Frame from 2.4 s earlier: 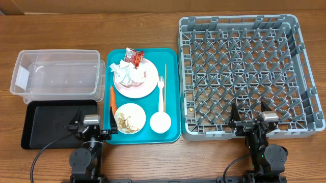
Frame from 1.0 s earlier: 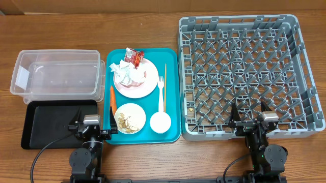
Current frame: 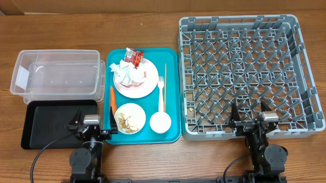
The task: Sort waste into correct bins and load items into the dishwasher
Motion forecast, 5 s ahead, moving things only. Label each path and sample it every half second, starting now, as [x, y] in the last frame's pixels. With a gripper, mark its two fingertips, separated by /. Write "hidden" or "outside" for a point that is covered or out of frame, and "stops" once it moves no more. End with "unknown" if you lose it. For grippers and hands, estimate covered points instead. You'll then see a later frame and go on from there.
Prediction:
crumpled white napkin: [131, 75] [131, 75] [131, 75] [131, 75] [131, 75] hidden hidden hidden hidden [137, 50] [107, 44]
red snack wrapper: [134, 58] [134, 58] [134, 58] [134, 58] [134, 58] [134, 58] hidden hidden hidden [134, 71] [134, 71]
robot's left gripper: [82, 108]/[110, 107] [84, 110]/[114, 113] [86, 97]/[116, 102] [112, 84]/[131, 83] [116, 75]/[137, 68] [128, 81]/[146, 75] [127, 81]/[143, 74] [126, 77]/[140, 71] [132, 73]/[136, 71] [131, 64]/[131, 64] [93, 49]/[94, 48]

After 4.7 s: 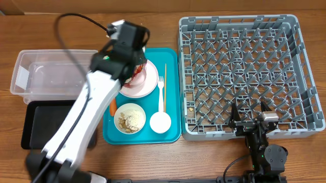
crumpled white napkin: [137, 50] [87, 57] [53, 79] [50, 81] [50, 79] hidden [50, 78] stops
crumpled white napkin: hidden [123, 70] [123, 70] [123, 70] [123, 70] [123, 70] [123, 70] [124, 73] [123, 71] [110, 59] [73, 64]
robot's left gripper: [125, 51]/[125, 51] [68, 58]/[69, 58] [45, 74]/[45, 74] [29, 86]/[44, 72] [33, 69]/[50, 58] [85, 60]/[105, 56] [111, 63]/[130, 63] [120, 68]/[127, 69] [122, 66]/[122, 66] [104, 48]/[104, 48] [67, 57]/[67, 57]

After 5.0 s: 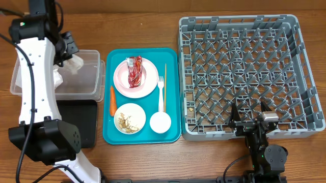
crumpled white napkin: [73, 64] [75, 77] [78, 80] hidden [78, 80] stops
robot's left gripper: [67, 57]/[67, 57] [67, 68]/[73, 65] [74, 67]/[82, 63] [116, 59]/[126, 57] [133, 52]/[144, 51] [137, 66]/[147, 64] [138, 59]/[141, 59] [121, 47]/[124, 46] [126, 53]/[136, 51] [133, 59]/[142, 58] [138, 59]/[138, 59]

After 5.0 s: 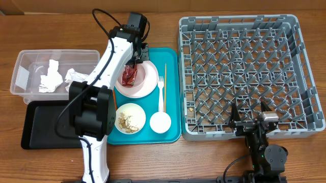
red snack wrapper: [130, 74] [113, 72] [82, 66] [60, 76] [55, 81] [58, 81] [60, 80] stops
robot's left gripper: [138, 59]/[138, 59] [132, 57]/[132, 57] [87, 44]/[87, 44] [55, 56]/[55, 56] [56, 67]/[58, 66] [48, 67]/[63, 57] [53, 70]/[68, 59] [82, 79]/[95, 72] [126, 89]/[132, 89] [133, 93]/[143, 92] [137, 106]/[146, 105]

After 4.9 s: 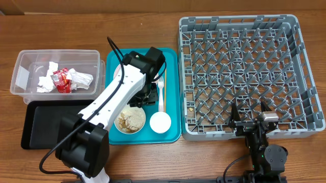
white bowl: [130, 118] [130, 118] [130, 118] [130, 119] [128, 119] [127, 118] [126, 115] stops
robot's left gripper: [137, 105]/[146, 104] [137, 110]/[146, 108] [139, 111]/[147, 109] [139, 114]/[146, 113] [140, 116]/[142, 116] [142, 114]/[142, 114] [138, 116]/[144, 115] [138, 115]/[144, 114] [140, 113]/[144, 112] [141, 114]/[141, 114] [140, 115]/[140, 115]

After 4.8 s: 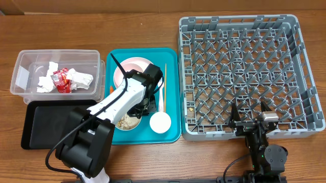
white bowl: [126, 115] [125, 110] [97, 111] [73, 111] [63, 109] [58, 108] [57, 111] [58, 116] [60, 116] [63, 111] [63, 109]
rice and food scraps: [126, 119] [124, 115] [97, 115] [73, 115] [63, 114] [58, 115] [57, 120] [59, 127] [63, 134] [68, 135] [70, 134]
robot's left gripper: [141, 114]/[141, 114] [141, 110]/[141, 110] [122, 104]/[122, 104] [86, 102]/[86, 102] [79, 100]/[79, 100] [72, 101]/[73, 101] [62, 104]/[62, 104] [62, 112]/[62, 112] [63, 112]/[63, 112] [67, 108]/[67, 108] [68, 108]/[68, 108]

